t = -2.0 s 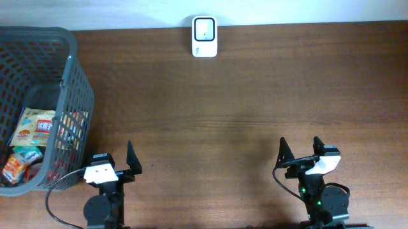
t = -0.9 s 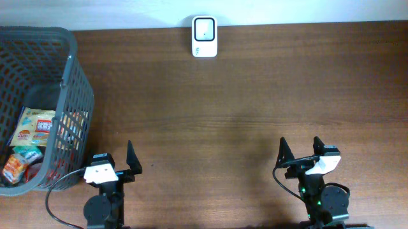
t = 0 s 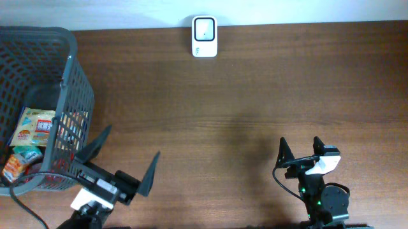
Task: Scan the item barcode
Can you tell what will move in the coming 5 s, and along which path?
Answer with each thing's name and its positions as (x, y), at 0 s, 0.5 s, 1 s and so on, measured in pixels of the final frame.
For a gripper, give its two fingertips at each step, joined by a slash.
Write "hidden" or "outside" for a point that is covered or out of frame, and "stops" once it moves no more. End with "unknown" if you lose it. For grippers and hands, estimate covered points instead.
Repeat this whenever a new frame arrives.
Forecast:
yellow snack bag: (47, 128) (47, 128) (47, 128) (47, 128) (47, 128) (44, 112) (41, 52) (217, 72) (245, 106) stops
robot's left gripper: (108, 127)/(154, 149) (137, 92)/(171, 123) outside/(18, 51) (6, 125)/(21, 97) (30, 147)/(41, 126) (37, 131)/(37, 131) outside (205, 72)/(205, 72) (210, 62)/(244, 64) outside (41, 182)/(50, 151)

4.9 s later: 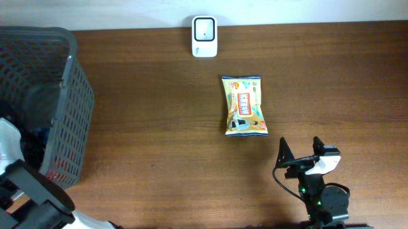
yellow snack bag: (245, 106) (245, 106) (245, 106) (255, 105) (270, 102) stops
red snack packet: (46, 169) (64, 162) (157, 127) (224, 106) (241, 105) stops
teal tissue pack: hidden hidden hidden (27, 136) (27, 136) (27, 136) (27, 136) hidden (222, 114) stops
robot's left gripper: (39, 176)/(49, 145) (43, 154)/(43, 153) (151, 38)/(151, 38) (229, 102)/(235, 105) (174, 40)/(210, 46) outside/(8, 69) (18, 138)/(34, 115) (15, 117)/(15, 117) (198, 69)/(198, 69) (176, 65)/(195, 64) outside

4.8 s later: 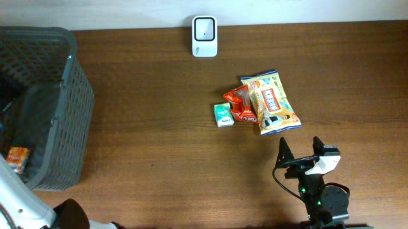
red snack packet: (241, 104) (241, 104) (241, 104) (241, 104) (241, 104) (241, 104) (241, 104) (238, 106) (231, 108) (224, 111) (220, 113)
teal tissue pack: (223, 115) (223, 115) (223, 115) (223, 115) (224, 115) (224, 115) (224, 115) (221, 116) (214, 119) (208, 122) (204, 123)
orange tissue pack: (16, 160) hidden hidden hidden hidden (205, 115) (205, 115) (202, 115) (196, 116) (190, 117) (187, 117)
robot's left gripper: outside/(17, 87) outside/(21, 132) (6, 159)/(28, 151) (21, 126)/(21, 126) (202, 72)/(202, 72) (193, 82)/(223, 94) (142, 76)/(178, 77) (144, 79)/(178, 79) stops
robot's right gripper: (283, 138)/(313, 137) (283, 138)/(313, 137) (283, 138)/(313, 137) (283, 138)/(313, 137) (283, 138)/(313, 137) (283, 138)/(313, 137) (267, 146)/(291, 133) (260, 91)/(290, 88) (221, 111)/(230, 111) (255, 100)/(272, 98) (257, 87)/(257, 87)

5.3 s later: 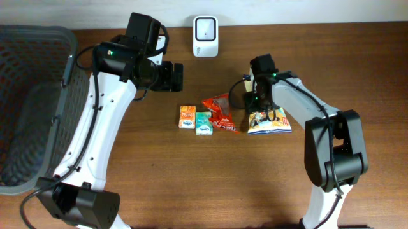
yellow snack bag: (266, 105) (257, 91) (261, 93) (264, 95) (302, 101) (353, 107) (398, 112) stops
red snack packet: (220, 113) (220, 113) (220, 113) (220, 113) (220, 113) (220, 113) (220, 113) (222, 109) (237, 90) (249, 104) (244, 106)
robot's right gripper: (249, 108)/(265, 105) (248, 79)/(248, 79) (298, 90)/(312, 100) (270, 97)/(283, 100) (222, 35)/(222, 35) (243, 29)/(243, 29) outside (213, 110)/(226, 104) (246, 77)/(247, 77) (254, 106)/(254, 106) (251, 107)/(251, 107)

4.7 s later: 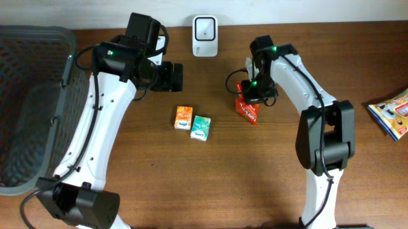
red snack packet: (247, 103) (240, 109) (237, 112) (233, 114) (230, 114) (220, 40) (289, 44) (365, 70) (385, 84) (388, 82) (388, 82)
teal tissue pack: (200, 128) (200, 128) (200, 128) (200, 128) (200, 128) (200, 128) (200, 128) (200, 128) (200, 128) (200, 128) (215, 127)
robot's right gripper: (250, 103)/(250, 103) (247, 110)/(247, 110) (241, 103)/(241, 102) (232, 114)/(235, 114) (230, 113)/(249, 111) (219, 31)/(220, 31) (205, 30)/(205, 30) (389, 82)/(390, 84) (299, 69)/(316, 79) (204, 127)/(214, 131) (232, 109)/(232, 109)

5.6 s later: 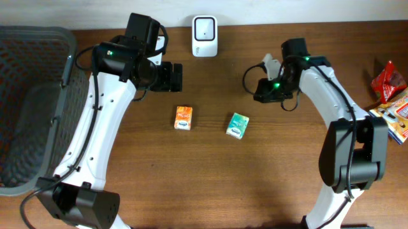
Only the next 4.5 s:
teal tissue pack: (237, 125) (233, 130) (232, 135) (231, 137) (230, 107) (228, 76) hidden hidden (398, 97) (400, 102)
robot's right gripper: (255, 98)/(261, 98) (248, 143)/(250, 143) (233, 133)/(239, 128) (231, 134)/(240, 130) (242, 99)/(242, 99) (236, 73)/(236, 73) (224, 27)/(224, 27) (202, 26)/(203, 26) (400, 66)/(401, 67) (344, 57)/(365, 73)

